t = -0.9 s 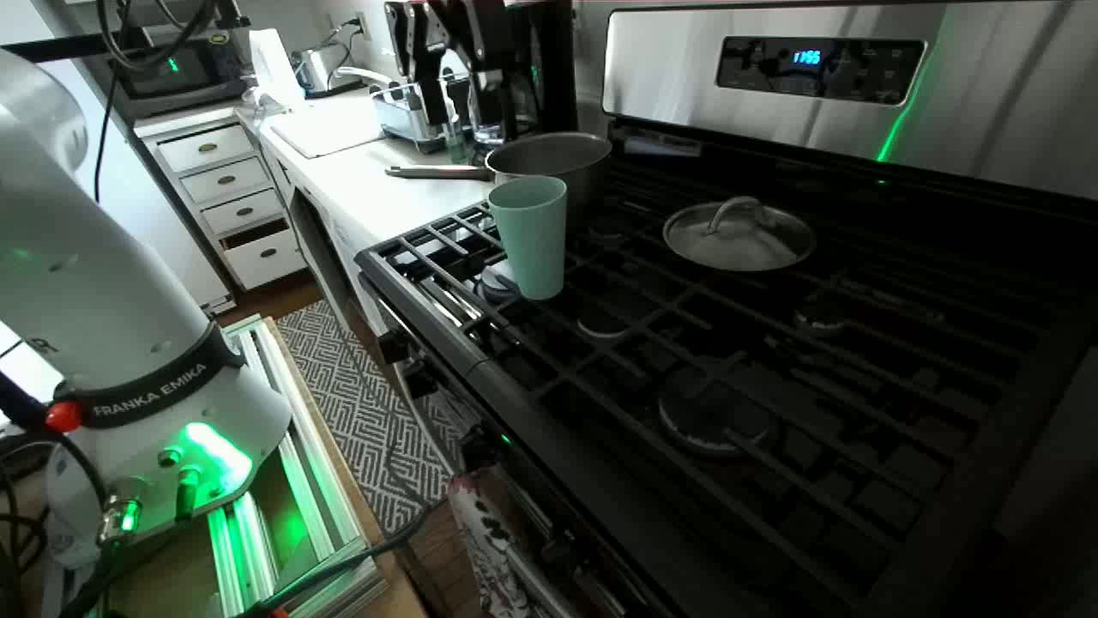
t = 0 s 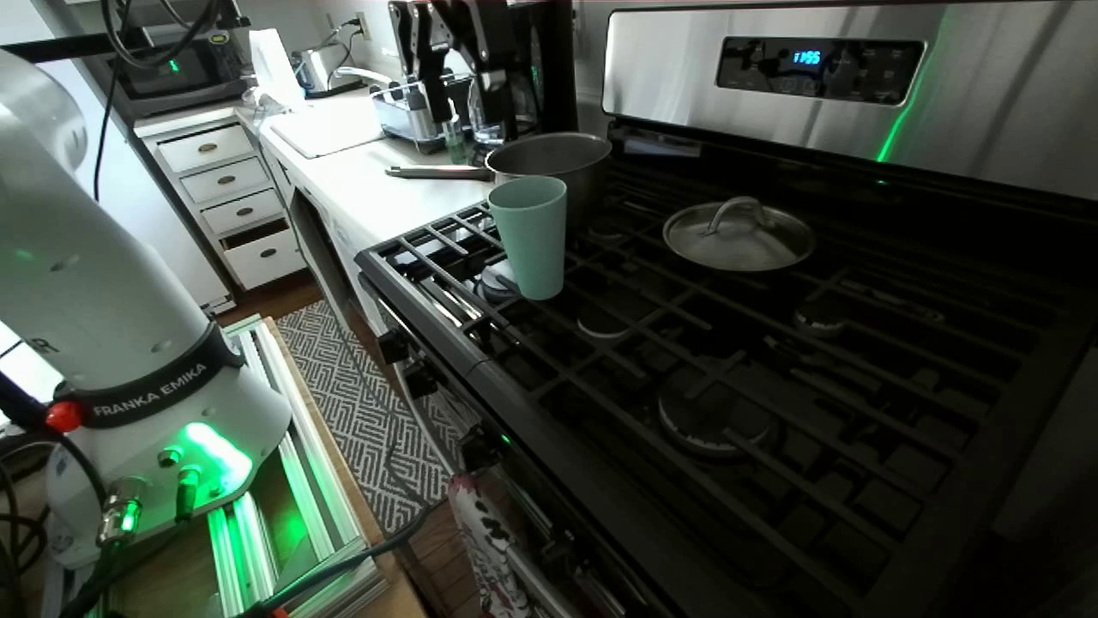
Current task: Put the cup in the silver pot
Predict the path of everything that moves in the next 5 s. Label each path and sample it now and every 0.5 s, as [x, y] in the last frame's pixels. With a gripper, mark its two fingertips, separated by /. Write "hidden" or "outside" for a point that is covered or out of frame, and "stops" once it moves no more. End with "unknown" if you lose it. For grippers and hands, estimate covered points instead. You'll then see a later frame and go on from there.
mint green cup: [532, 235] [532, 235] [532, 235] [532, 235] [532, 235] [532, 235] [532, 235] [532, 234] [549, 196] [569, 138] [571, 109]
gripper: [495, 122]/[447, 123] [524, 138]/[477, 135] [532, 170]/[487, 165] [527, 188]/[482, 182] [537, 192]/[481, 190] [538, 196]/[479, 196] [520, 214]/[484, 213] [502, 220]/[498, 220] [513, 193]/[509, 193] [537, 112]/[533, 114] [540, 103]/[536, 104]

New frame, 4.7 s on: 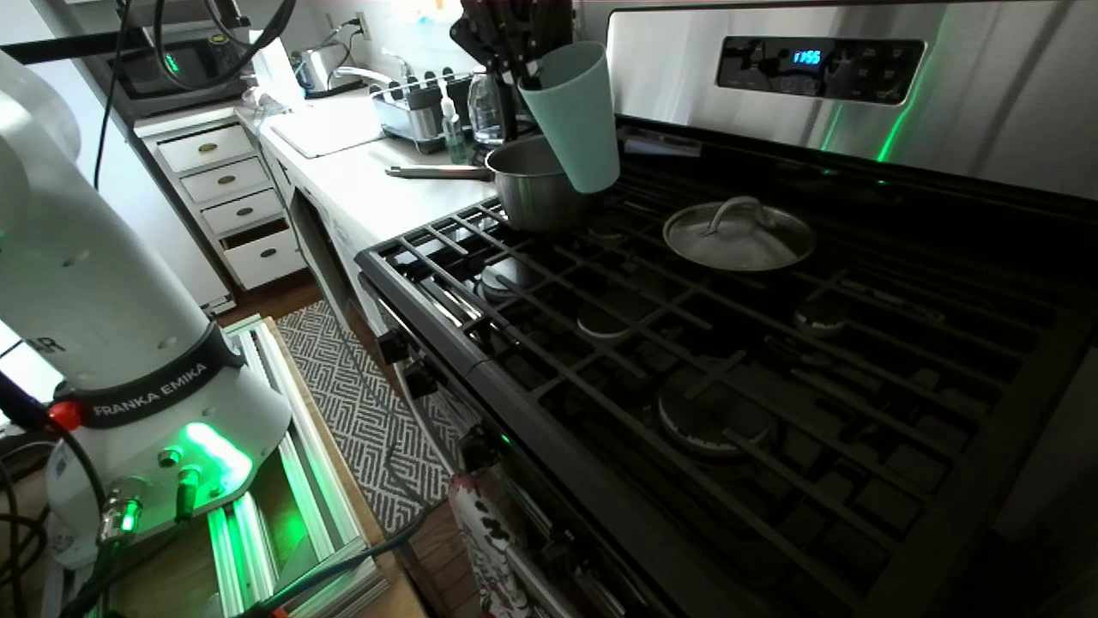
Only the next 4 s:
mint green cup: [575, 115] [568, 103] [561, 92] [555, 86] [551, 101] [552, 133] [554, 153] [556, 166] [556, 166]
gripper: [539, 104]/[535, 106] [533, 88]/[529, 90] [524, 49]/[520, 52] [533, 76]/[529, 78] [527, 92]/[523, 93] [529, 120]/[525, 122] [532, 143]/[529, 144] [548, 135]/[520, 146] [550, 65]/[495, 92]

